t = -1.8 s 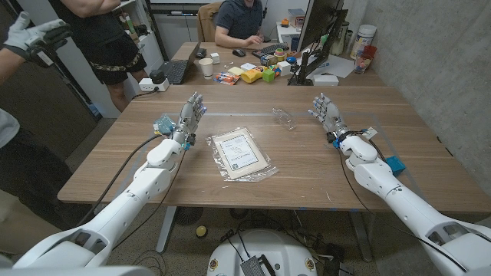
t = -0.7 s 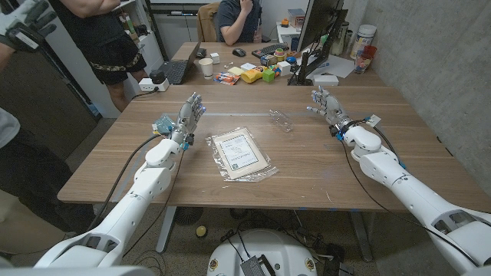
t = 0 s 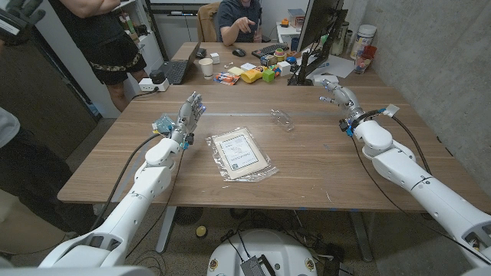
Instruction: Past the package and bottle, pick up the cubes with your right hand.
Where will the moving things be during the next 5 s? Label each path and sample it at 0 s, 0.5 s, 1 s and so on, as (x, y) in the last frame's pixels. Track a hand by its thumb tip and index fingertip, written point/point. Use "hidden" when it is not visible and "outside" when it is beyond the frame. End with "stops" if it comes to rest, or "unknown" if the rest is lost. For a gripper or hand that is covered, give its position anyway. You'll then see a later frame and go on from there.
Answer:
right robot hand: (320, 98)/(322, 83) (330, 90)/(322, 76) (335, 76)/(334, 68) (343, 72)/(348, 65) (351, 74)/(358, 66) (359, 78)/(369, 68) (369, 86)/(383, 74) (379, 97)/(393, 82) (387, 106)/(402, 90) (391, 115)/(409, 100) (392, 123)/(412, 111)

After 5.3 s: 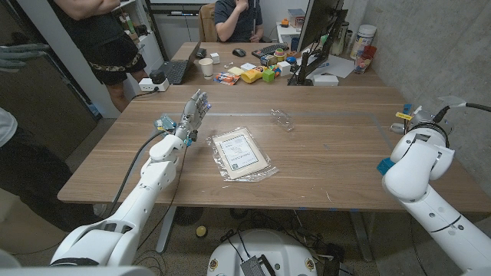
blue pack of cubes: (391, 167) (391, 167) (391, 167) (391, 167) (391, 167) (391, 167) hidden hidden (390, 165) hidden (387, 148)
right robot hand: (391, 127)/(412, 116) (389, 136)/(410, 127) (390, 145)/(410, 138) (391, 150)/(411, 144) (392, 156)/(411, 150) (389, 161)/(407, 155) (387, 165)/(403, 157) (387, 167)/(399, 157) (387, 167)/(397, 155) (387, 165)/(397, 151) (386, 154)/(393, 140)

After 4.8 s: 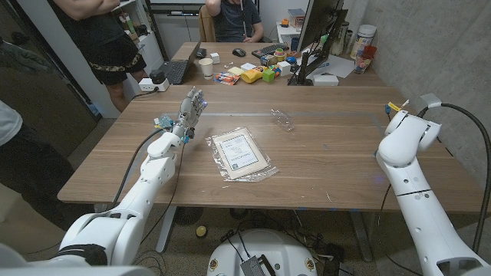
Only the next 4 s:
blue pack of cubes: (387, 153) (386, 141) (387, 127) (391, 120) (394, 112) (397, 105) (400, 95) stops
right robot hand: (387, 159)/(394, 145) (386, 148)/(392, 133) (388, 134)/(392, 120) (392, 127)/(395, 112) (395, 119)/(397, 104) (399, 112)/(400, 96) (397, 101)/(403, 85) stops

